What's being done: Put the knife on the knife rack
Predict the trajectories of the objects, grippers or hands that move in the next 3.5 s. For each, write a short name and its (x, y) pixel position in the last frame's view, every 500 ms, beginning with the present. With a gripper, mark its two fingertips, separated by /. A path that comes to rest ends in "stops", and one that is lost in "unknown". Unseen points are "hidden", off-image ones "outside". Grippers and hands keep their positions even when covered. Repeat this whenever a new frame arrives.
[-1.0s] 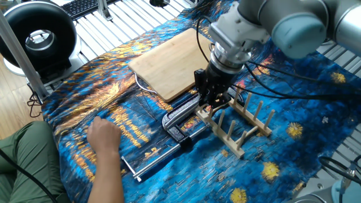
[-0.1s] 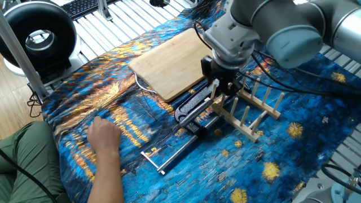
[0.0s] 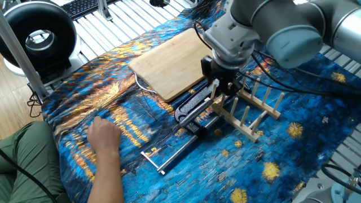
gripper: (221, 96)/(208, 85) (224, 89)/(211, 78) (227, 85)/(214, 74) (229, 81)/(218, 70) (235, 77)/(230, 66) (235, 75)/(238, 69) (229, 72)/(230, 71) (224, 77)/(224, 77)

